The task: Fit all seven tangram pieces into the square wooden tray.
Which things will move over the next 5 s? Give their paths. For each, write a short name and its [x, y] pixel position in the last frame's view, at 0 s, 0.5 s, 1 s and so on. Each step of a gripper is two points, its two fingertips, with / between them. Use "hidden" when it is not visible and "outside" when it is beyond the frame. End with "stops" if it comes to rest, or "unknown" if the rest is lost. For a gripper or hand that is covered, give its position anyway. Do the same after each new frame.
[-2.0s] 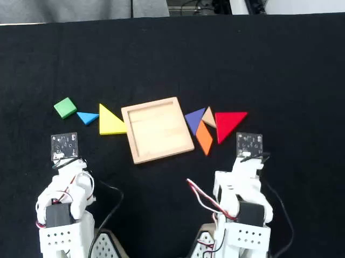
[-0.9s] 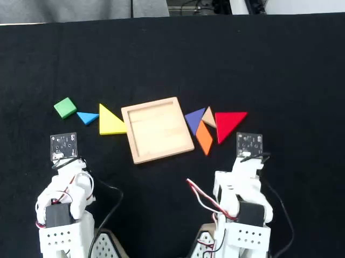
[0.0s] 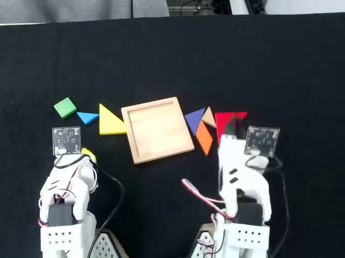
yellow large triangle: [110, 123] [110, 123] [110, 123] [110, 123] [110, 123] [110, 123] [110, 123] [110, 123] [110, 123] [109, 125] [111, 140]
left gripper: [79, 149]/[84, 148] [79, 149]/[83, 148] [79, 149]/[83, 148] [76, 148]/[81, 148] [49, 141]/[52, 139] [0, 117]/[1, 110] [36, 92]/[43, 90] [91, 109]/[104, 114] [95, 105]/[104, 113] [96, 108]/[105, 116] [84, 129]/[92, 139]
right gripper: [232, 118]/[237, 118] [203, 101]/[208, 101] [205, 76]/[210, 75] [204, 111]/[209, 111] [204, 116]/[209, 115] [205, 114]/[210, 113] [205, 115]/[210, 114] [206, 116]/[211, 115] [212, 117]/[217, 116] stops

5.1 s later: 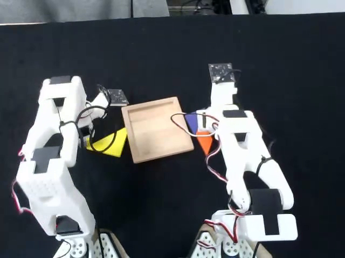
yellow large triangle: [111, 144] [111, 144] [111, 144] [111, 144] [112, 144] [112, 144] [112, 143] [112, 141] [108, 134] [108, 124] [127, 122]
left gripper: [81, 134]/[88, 145] [100, 132]/[112, 154] [107, 134]/[118, 165] [108, 135]/[118, 163] [109, 135]/[119, 163] [110, 135]/[120, 162] [110, 135]/[119, 160] [110, 134]/[119, 156] [106, 127]/[115, 150] [105, 119]/[125, 132] [120, 121]/[150, 117]

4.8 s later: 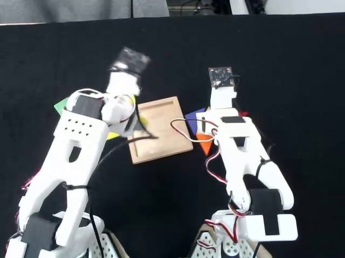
yellow large triangle: [121, 124] [136, 119] [137, 121] [138, 128] [140, 132] [141, 133] [140, 133] [138, 134] stops
left gripper: [114, 120]/[147, 122] [129, 121]/[155, 109] [130, 123]/[156, 111] [131, 129]/[156, 119] [131, 131]/[157, 122] [139, 120]/[173, 107] [149, 128]/[183, 118] [149, 130]/[183, 120] [145, 129]/[180, 118] [139, 132]/[172, 120] [132, 134]/[164, 123]
right gripper: [214, 120]/[219, 120] [214, 120]/[219, 120] [214, 120]/[219, 120] [214, 120]/[219, 120] [214, 120]/[219, 120] [214, 120]/[219, 120] [223, 120]/[228, 120] stops

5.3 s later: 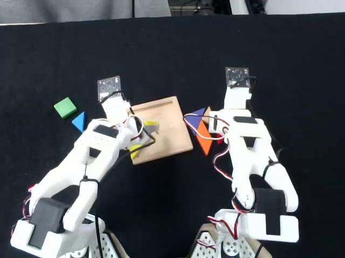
yellow large triangle: [136, 135] [136, 133] [137, 134] [139, 135] [142, 134] [144, 133] stops
left gripper: [128, 135]/[159, 124] [131, 135]/[164, 124] [128, 140]/[161, 130] [127, 144]/[158, 134] [131, 141]/[163, 131] [135, 138]/[167, 127] [135, 137]/[167, 126] [131, 139]/[163, 129] [129, 140]/[160, 130] [115, 137]/[147, 125] [97, 122]/[125, 111]
right gripper: [225, 120]/[230, 120] [225, 120]/[230, 120] [225, 120]/[230, 120] [225, 120]/[230, 120] [225, 120]/[230, 120] [225, 120]/[230, 120] [225, 120]/[230, 120] [225, 120]/[230, 120] [225, 120]/[230, 120] [223, 121]/[228, 120] [212, 124]/[217, 123]

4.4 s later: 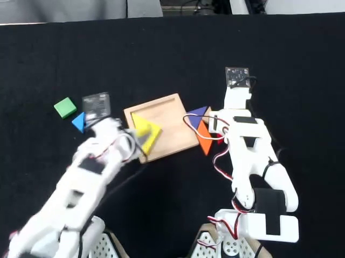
yellow large triangle: [146, 132] [146, 132] [145, 132] [140, 130] [135, 128] [133, 128] stops
square wooden tray: [161, 128] [161, 128] [160, 128] [155, 128] [151, 128] [149, 128] stops
left gripper: [119, 140]/[151, 128] [100, 125]/[129, 114] [84, 113]/[110, 102] [76, 112]/[101, 101] [67, 112]/[92, 99] [66, 112]/[91, 98] [69, 111]/[93, 98] [71, 111]/[96, 99] [80, 109]/[106, 101] [90, 109]/[118, 104] [93, 109]/[122, 106]
right gripper: [225, 120]/[230, 120] [215, 123]/[219, 123] [203, 125]/[208, 124] [188, 122]/[193, 120] [173, 119]/[178, 117] [167, 122]/[171, 120] [165, 122]/[169, 120] [178, 115]/[182, 113] [227, 102]/[232, 102] [238, 101]/[243, 101] [242, 109]/[246, 110]

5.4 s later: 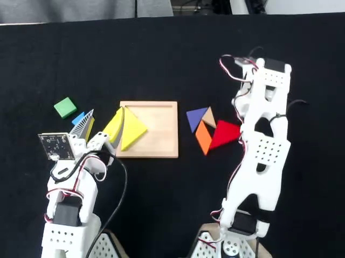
red large triangle: [226, 132] [229, 142] [229, 142] [229, 142] [229, 142] [229, 142] [229, 143] [229, 143] [230, 140] [231, 137] [211, 134]
left gripper: [93, 109]/[122, 106] [93, 109]/[122, 106] [93, 109]/[122, 106] [89, 109]/[118, 105] [65, 108]/[92, 98] stops
right gripper: [246, 121]/[251, 123] [262, 148]/[267, 150] [253, 155]/[260, 152] [237, 156]/[245, 142] [229, 154]/[237, 127] [227, 155]/[234, 126] [227, 154]/[232, 127] [228, 153]/[231, 128] [228, 149]/[232, 125] [230, 146]/[233, 122] [211, 144]/[211, 119]

